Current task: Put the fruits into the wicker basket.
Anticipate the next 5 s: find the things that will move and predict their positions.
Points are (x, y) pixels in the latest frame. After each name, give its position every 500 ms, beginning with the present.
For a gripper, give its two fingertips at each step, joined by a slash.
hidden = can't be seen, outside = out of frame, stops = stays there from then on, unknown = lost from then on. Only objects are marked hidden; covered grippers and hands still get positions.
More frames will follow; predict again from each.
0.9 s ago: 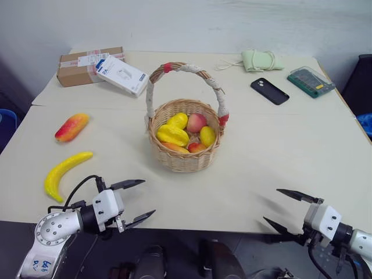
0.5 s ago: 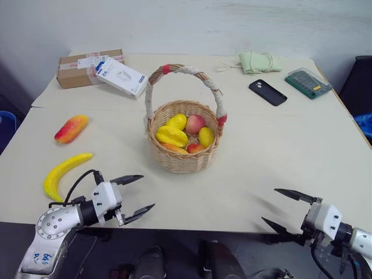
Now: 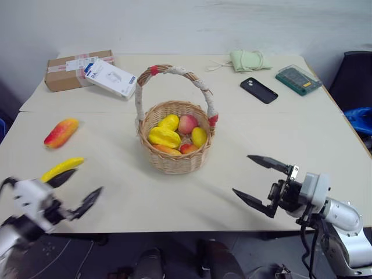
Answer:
yellow banana: (53, 177) (56, 174) (52, 176) (48, 178) (137, 126) (170, 130) (172, 136) (177, 138) (178, 137) (173, 137) (170, 137)
red-yellow mango: (61, 133) (65, 130) (60, 132) (55, 134) (61, 132) (59, 133) (55, 136) (59, 131) (59, 131) (53, 133) (48, 126)
wicker basket: (176, 131) (181, 131) (176, 132) (171, 133) (175, 131) (173, 131) (170, 132) (175, 132) (176, 132) (170, 133) (166, 133)
left gripper: (77, 169)/(103, 187) (0, 192)/(25, 206) (20, 183)/(40, 192) (41, 175)/(55, 178) (129, 120)/(142, 128) (162, 114)/(174, 124) (116, 124)/(131, 143) (0, 171)/(7, 184) (13, 131)/(41, 133) (57, 129)/(70, 134) (45, 121)/(57, 127)
right gripper: (246, 156)/(232, 188) (226, 154)/(214, 191) (231, 159)/(218, 193) (237, 164)/(223, 196) (265, 160)/(244, 186) (266, 161)/(242, 186) (256, 137)/(233, 163) (220, 129)/(203, 166) (218, 130)/(202, 166) (231, 137)/(212, 167) (236, 134)/(216, 164)

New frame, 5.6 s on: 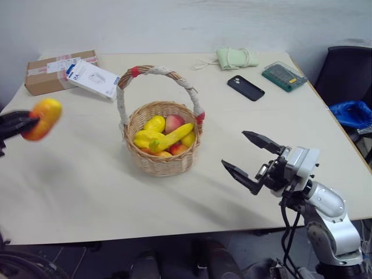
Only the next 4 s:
yellow banana: (166, 138) (169, 137) (171, 137) (166, 138) (170, 138) (232, 122) (287, 117) (290, 123) (294, 128)
red-yellow mango: (42, 119) (100, 134) (158, 128) (150, 124) (153, 124) (225, 103) (291, 96) (293, 105) (295, 115)
wicker basket: (162, 133) (165, 132) (166, 132) (158, 133) (162, 133) (231, 112) (292, 105) (295, 113) (298, 121)
left gripper: (31, 112)/(41, 119) (91, 120)/(99, 131) (147, 109)/(156, 123) (75, 142)/(86, 163) (80, 137)/(88, 162) (113, 127)/(117, 152) (137, 121)/(139, 146) (133, 133)/(139, 157) (130, 144)/(138, 167)
right gripper: (242, 132)/(221, 160) (244, 127)/(224, 156) (246, 127)/(226, 155) (224, 109)/(213, 133) (183, 115)/(180, 128) (256, 103)/(251, 111) (321, 108)/(314, 114) (345, 135)/(330, 150) (369, 162)/(346, 185)

